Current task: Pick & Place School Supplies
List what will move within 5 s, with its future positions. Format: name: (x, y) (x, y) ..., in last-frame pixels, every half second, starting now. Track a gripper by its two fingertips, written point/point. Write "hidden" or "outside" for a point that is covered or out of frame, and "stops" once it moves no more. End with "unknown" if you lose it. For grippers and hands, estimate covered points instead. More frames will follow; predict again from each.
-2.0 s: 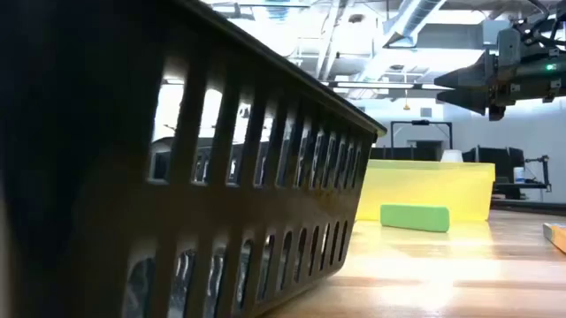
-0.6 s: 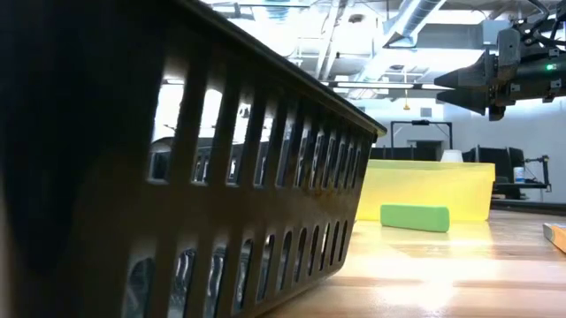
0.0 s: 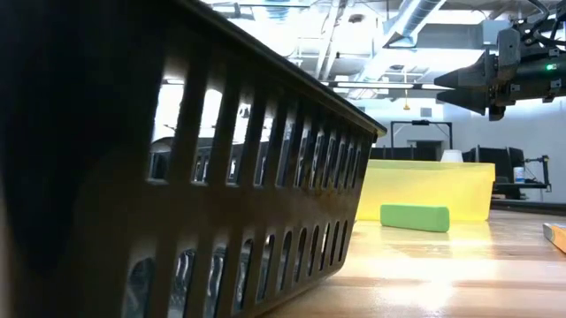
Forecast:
left gripper: outside outside outside outside outside outside (184, 128)/(196, 124) (184, 157)/(203, 155) (188, 189)/(208, 187) (190, 206)/(210, 204) (193, 208)/(207, 207)
right gripper: (433, 81)/(436, 96) (433, 81)/(436, 96) (433, 76)/(437, 88) (433, 73)/(438, 83) outside outside outside outside outside outside outside

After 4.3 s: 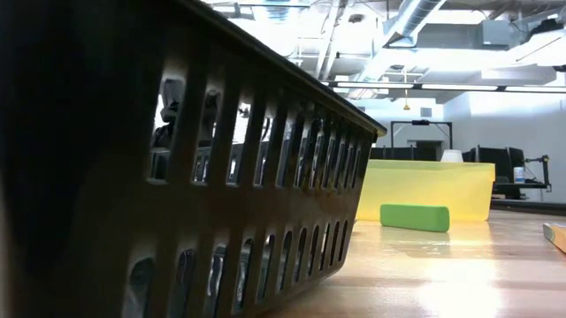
teal blue stationery item: hidden hidden hidden hidden (172, 122) (159, 121) hidden hidden hidden hidden hidden
left gripper: (189, 205)/(210, 203) (192, 208)/(208, 206) (194, 210)/(205, 210) (195, 201)/(202, 201) (179, 142)/(187, 141) (149, 120)/(158, 118) (123, 131)/(131, 129) (113, 147)/(124, 146) (110, 159)/(125, 157) (107, 159)/(129, 157) (124, 159)/(147, 157)

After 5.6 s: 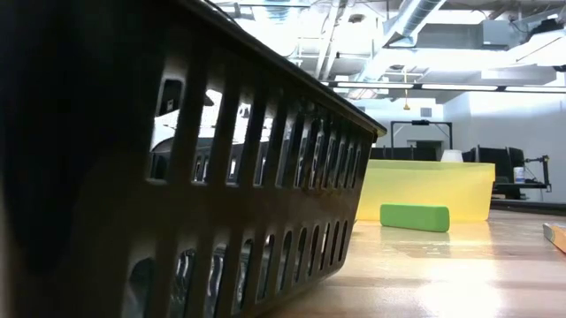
blue-handled scissors: hidden hidden hidden hidden hidden hidden hidden (205, 118) (183, 128) (158, 140) (152, 145)
left gripper: (172, 133)/(193, 131) (212, 146)/(232, 143) (217, 184)/(236, 181) (219, 196)/(235, 193) (222, 207)/(235, 205) (222, 205)/(230, 203) (211, 168)/(218, 166) (199, 131)/(206, 130) (168, 124)/(176, 122) (136, 133)/(145, 131) (119, 142)/(129, 140)

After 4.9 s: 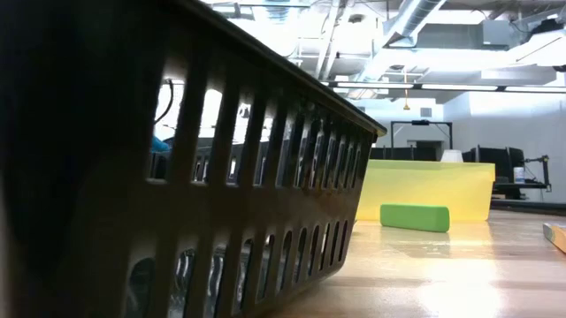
left gripper: (124, 140)/(133, 138) (102, 152)/(115, 150) (97, 148)/(117, 147) (92, 140)/(118, 138) (88, 111)/(113, 110) (89, 97)/(111, 95) (93, 93)/(115, 91) (96, 90)/(118, 88) stops
right gripper: outside outside outside outside outside outside outside (317, 117)/(327, 124) (321, 135)/(333, 140) (322, 160)/(337, 163) (313, 170)/(329, 173)

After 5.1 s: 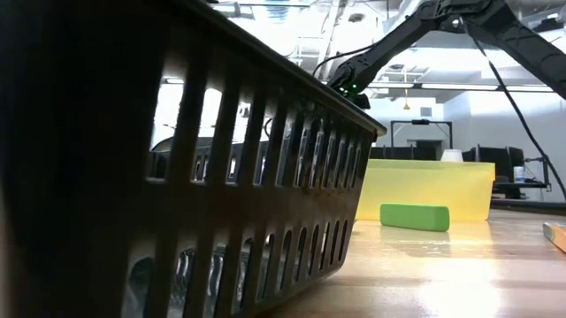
left gripper: (97, 88)/(119, 87) (97, 88)/(119, 87) (100, 88)/(121, 87) (111, 90)/(131, 88) (172, 97)/(188, 94) (204, 122)/(220, 119) (235, 147)/(251, 144) (247, 169)/(262, 165) (244, 186)/(260, 183) (243, 187)/(259, 184) (243, 177)/(257, 174)
right gripper: (311, 171)/(327, 175) (305, 180)/(319, 183) (305, 179)/(313, 181) (304, 177)/(310, 178) (310, 173)/(315, 175) (297, 137)/(302, 140) (284, 101)/(288, 104) (278, 84)/(282, 89) (276, 73)/(280, 79) (275, 61)/(280, 70) (275, 52)/(283, 63)

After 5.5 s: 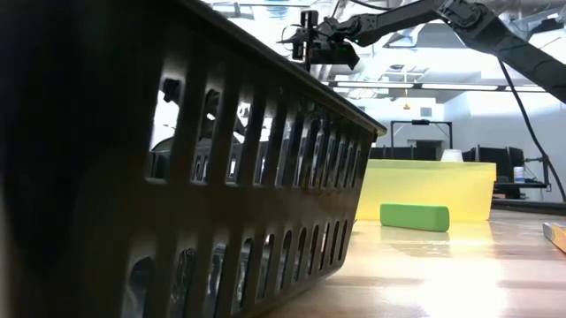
left gripper: (243, 168)/(256, 165) (242, 167)/(255, 165) (243, 164)/(256, 162) (243, 173)/(256, 170) (243, 183)/(256, 181) (243, 192)/(256, 190) (248, 201)/(261, 198) (253, 208)/(266, 206) (258, 210)/(271, 208) (261, 210)/(273, 208) (264, 210)/(274, 208)
right gripper: (276, 42)/(287, 57) (282, 70)/(291, 83) (280, 72)/(293, 86) (277, 65)/(289, 83) (277, 58)/(288, 79) (281, 51)/(290, 73) (281, 46)/(288, 71) (280, 43)/(286, 69) (278, 42)/(283, 68) stops

